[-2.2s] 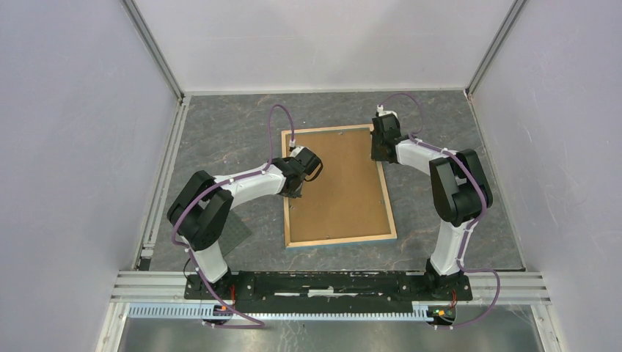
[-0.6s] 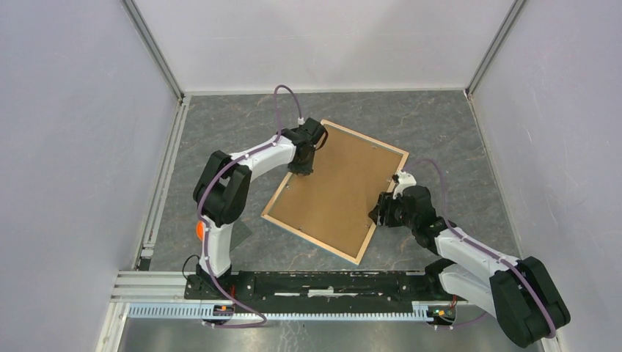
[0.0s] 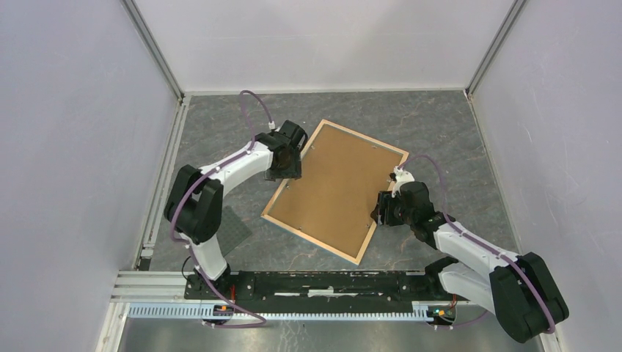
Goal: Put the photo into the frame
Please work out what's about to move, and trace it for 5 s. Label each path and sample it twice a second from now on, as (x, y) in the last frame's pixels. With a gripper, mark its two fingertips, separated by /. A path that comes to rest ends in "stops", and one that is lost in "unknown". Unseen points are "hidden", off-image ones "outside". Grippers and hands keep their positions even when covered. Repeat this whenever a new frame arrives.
robot's left gripper: (276, 179)/(295, 178) (279, 185)/(291, 183) (277, 189)/(289, 187) (276, 189)/(292, 187) (277, 189)/(288, 186) (277, 188)/(287, 186) (271, 188)/(291, 183) (269, 219)/(290, 205) (301, 248)/(313, 233) (301, 237)/(304, 234) (280, 217)/(285, 217)
robot's right gripper: (371, 214)/(385, 213) (371, 214)/(385, 213) (370, 213)/(384, 212) (370, 213)/(383, 211) (370, 213)/(383, 211) (370, 213)/(382, 211) (370, 213)/(383, 211) (370, 212)/(383, 211) (371, 212)/(384, 211) (380, 204)/(396, 202) (393, 183)/(411, 182)

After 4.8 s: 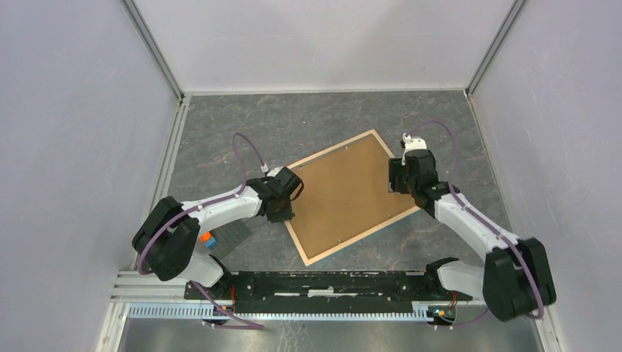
robot's left gripper: (283, 219)/(288, 218) (272, 212)/(277, 211) (272, 212)/(277, 211) (272, 212)/(277, 211) (272, 212)/(277, 211) (273, 209)/(277, 209) stops
robot's right gripper: (391, 180)/(409, 179) (402, 186)/(415, 185) (399, 188)/(410, 186) (399, 189)/(409, 188) (400, 188)/(408, 187) (400, 185)/(407, 184) (400, 184)/(406, 183) (400, 184)/(406, 183) (401, 191)/(411, 190) (403, 187)/(409, 186) (405, 182)/(405, 182)

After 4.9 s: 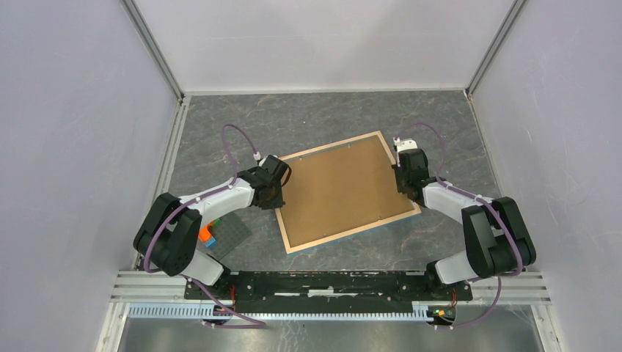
robot's left gripper: (274, 206)/(278, 205) (274, 206)/(278, 205) (274, 206)/(278, 205) (274, 206)/(278, 205) (274, 206)/(278, 205) (274, 206)/(278, 205) (274, 206)/(278, 205) (273, 205)/(277, 204) (272, 205)/(278, 204) (273, 194)/(298, 191) (324, 213)/(347, 227)
robot's right gripper: (405, 182)/(405, 182) (403, 187)/(411, 186) (402, 185)/(409, 183) (401, 183)/(407, 181) (400, 183)/(407, 181) (400, 183)/(407, 181) (399, 181)/(405, 180) (399, 175)/(401, 175) (401, 183)/(417, 182) (399, 198)/(410, 204) (397, 198)/(407, 206)

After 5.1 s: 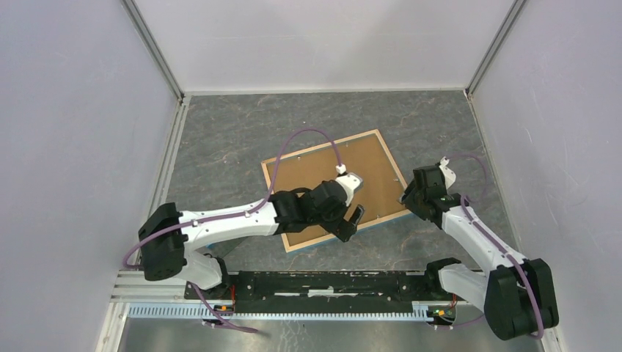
blue wooden picture frame: (336, 187) (330, 194) (324, 202) (322, 203) (322, 195) (336, 187) (317, 173) (300, 163) (280, 156) (251, 147) (247, 152)
robot's left gripper: (332, 213)/(355, 230) (350, 220)/(369, 243) (346, 220)/(359, 244) (348, 226)/(352, 241) (348, 218)/(350, 223) (353, 190)/(356, 196) (316, 130)/(323, 133) (265, 137)/(270, 135) (236, 155)/(238, 150) (211, 166)/(210, 161) (208, 182)/(204, 165)
robot's right gripper: (401, 199)/(413, 208) (400, 212)/(406, 217) (399, 211)/(399, 211) (398, 206)/(398, 206) (402, 185)/(410, 194) (446, 144)/(465, 157) (451, 147)/(472, 160) (444, 153)/(466, 166) (439, 157)/(461, 169) (436, 158)/(458, 170) (424, 159)/(449, 169)

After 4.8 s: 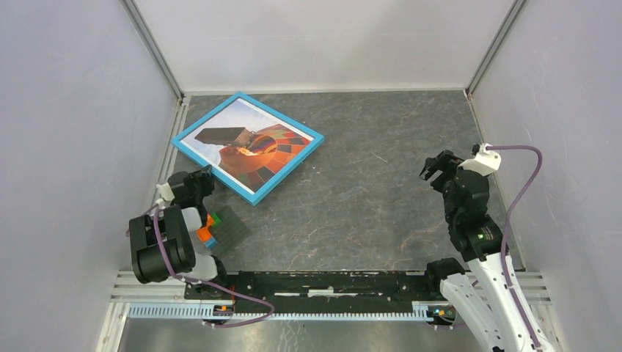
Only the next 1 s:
robot's left gripper: (210, 172)/(208, 166) (197, 172)/(196, 146) (256, 117)/(276, 119)
robot's right gripper: (429, 158)/(452, 169) (409, 161)/(436, 166) (402, 155)/(431, 149)

